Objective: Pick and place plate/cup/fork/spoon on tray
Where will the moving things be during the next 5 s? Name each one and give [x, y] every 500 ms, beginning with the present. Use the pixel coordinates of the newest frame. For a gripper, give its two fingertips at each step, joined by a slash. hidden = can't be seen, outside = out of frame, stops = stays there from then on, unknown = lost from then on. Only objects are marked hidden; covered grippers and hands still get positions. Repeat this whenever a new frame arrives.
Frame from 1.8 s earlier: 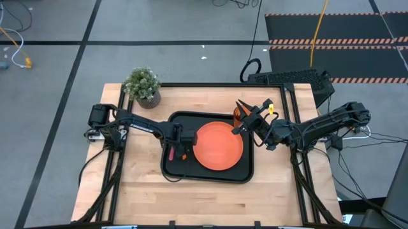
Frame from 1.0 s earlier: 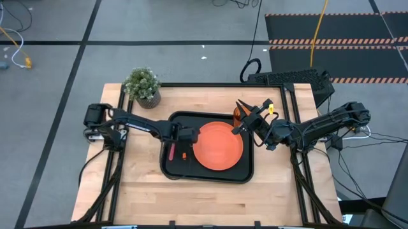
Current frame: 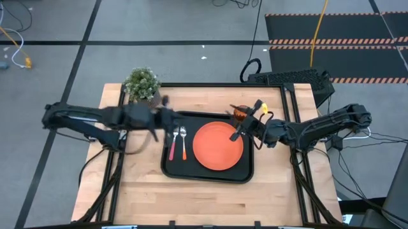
robot's left gripper: [190, 119]/[190, 123] [174, 95]/[175, 99] [153, 91]/[154, 95] [144, 89]/[146, 93] [142, 87]/[144, 91] [144, 88]/[146, 92] [146, 90]/[148, 94] stops
robot's right gripper: [226, 109]/[230, 104] [196, 123]/[199, 116] [185, 139]/[186, 132] [187, 150]/[189, 144] [186, 158]/[187, 151] [185, 160]/[186, 153] [186, 164]/[186, 158] [186, 164]/[186, 158] [185, 165]/[185, 159] [183, 163]/[183, 157] [189, 152]/[190, 146]

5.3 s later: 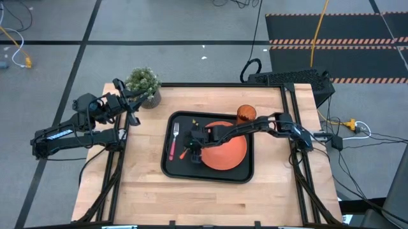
robot's right gripper: [189, 149]/[190, 143] [191, 151]/[192, 145] [188, 148]/[189, 142] [192, 144]/[193, 138] [192, 143]/[193, 137] [196, 137]/[196, 131] [201, 127]/[202, 121] [201, 129]/[202, 123] [197, 129]/[197, 126] [200, 120]/[200, 119] [206, 129]/[206, 129]

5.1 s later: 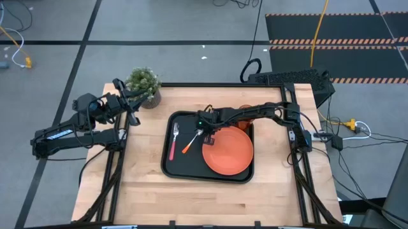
robot's right gripper: [205, 129]/[205, 129] [198, 129]/[198, 129] [201, 130]/[201, 130] [198, 131]/[198, 131] [201, 129]/[201, 129] [195, 133]/[195, 133] [191, 138]/[191, 138] [191, 137]/[191, 137] [187, 145]/[187, 145] [187, 134]/[187, 134] [188, 133]/[188, 133]

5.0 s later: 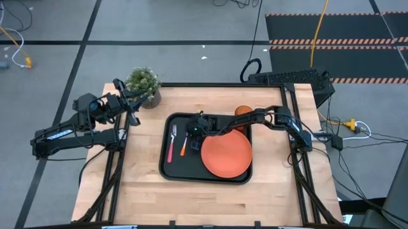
robot's right gripper: [188, 133]/[188, 133] [184, 139]/[184, 139] [184, 142]/[184, 142] [184, 139]/[184, 139] [182, 139]/[182, 139] [184, 135]/[184, 135] stops

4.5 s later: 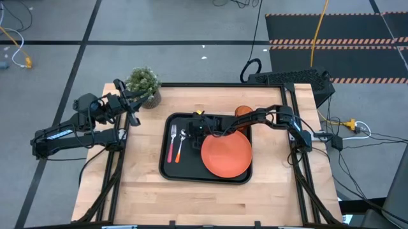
orange plate: [226, 153] [226, 153] [226, 153] [226, 153] [226, 153] [226, 153] [226, 153] [226, 153] [224, 153] [216, 151] [212, 150]
robot's right gripper: [184, 133]/[184, 133] [183, 132]/[183, 132] [183, 128]/[183, 128] [183, 134]/[183, 134] [181, 132]/[181, 132] [181, 134]/[181, 134] [191, 139]/[191, 139] [220, 153]/[220, 153] [229, 157]/[230, 155] [218, 155]/[219, 153] [213, 150]/[214, 148]

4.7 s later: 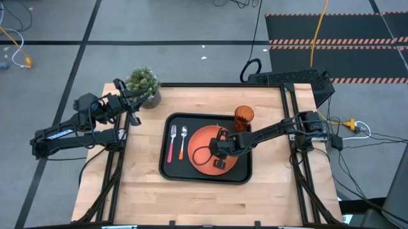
robot's right gripper: [215, 152]/[215, 150] [213, 149]/[214, 146] [209, 149]/[210, 147] [210, 148]/[211, 146] [210, 147]/[211, 145] [216, 153]/[217, 151] [229, 186]/[230, 183] [234, 194]/[235, 192] [235, 195]/[235, 195] [236, 192]/[236, 192] [236, 187]/[236, 187]

